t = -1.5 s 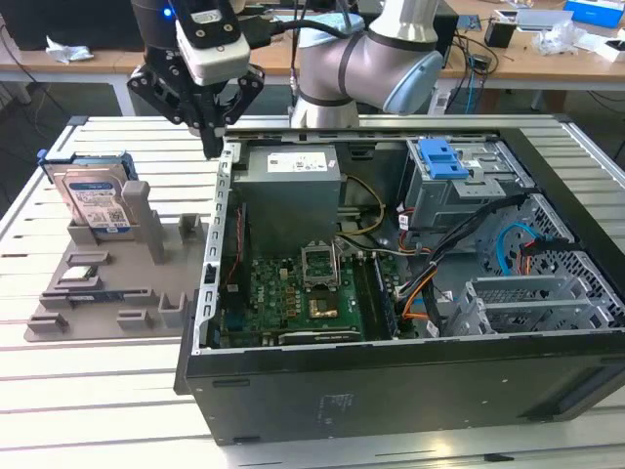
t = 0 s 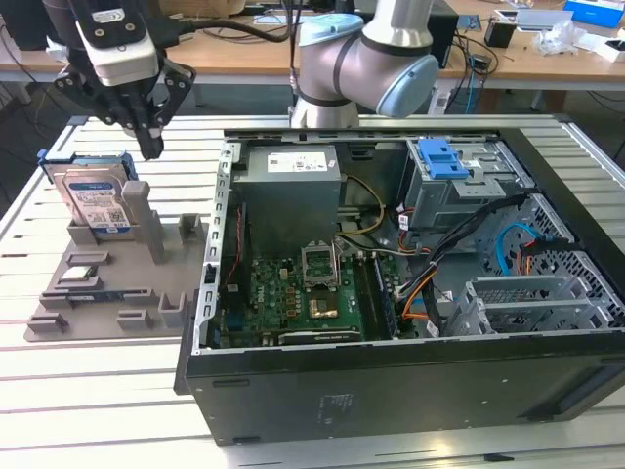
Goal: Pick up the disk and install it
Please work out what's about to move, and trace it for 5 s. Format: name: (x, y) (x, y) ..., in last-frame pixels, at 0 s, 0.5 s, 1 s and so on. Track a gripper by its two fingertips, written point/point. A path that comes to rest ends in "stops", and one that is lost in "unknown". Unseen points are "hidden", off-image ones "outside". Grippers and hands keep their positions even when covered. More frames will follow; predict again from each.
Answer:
black two-finger gripper: (148, 157)/(157, 155) (133, 157)/(142, 155) (120, 158)/(129, 155) (107, 158)/(117, 155) (91, 158)/(101, 155) (76, 158)/(86, 155) (61, 156)/(70, 153) (57, 153)/(66, 150) (53, 149)/(62, 146) stops

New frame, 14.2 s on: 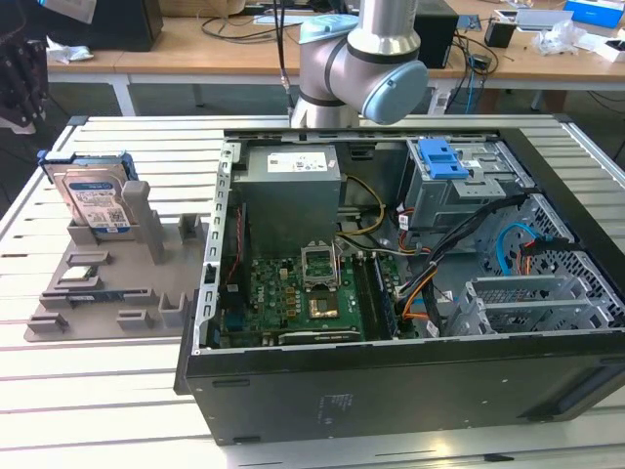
black two-finger gripper: (47, 149)/(52, 145) (47, 149)/(51, 145) (45, 150)/(52, 142) (41, 153)/(54, 137) (37, 157)/(57, 132) (33, 161)/(59, 126) (32, 161)/(60, 125) (34, 158)/(61, 124) (37, 157)/(62, 122) (39, 157)/(63, 124) (41, 160)/(65, 129)

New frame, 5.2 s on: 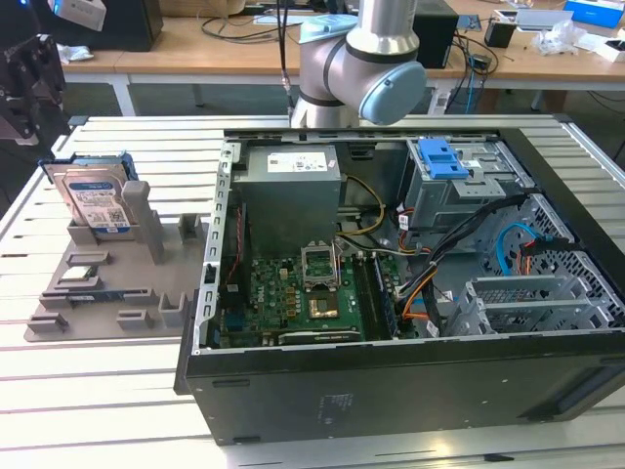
black two-finger gripper: (42, 161)/(65, 131) (45, 163)/(67, 135) (48, 164)/(69, 138) (52, 164)/(72, 140) (56, 165)/(75, 141) (61, 170)/(77, 146) (65, 176)/(80, 153) (69, 182)/(83, 158) (72, 187)/(85, 163) (73, 192)/(87, 168) (74, 194)/(88, 170)

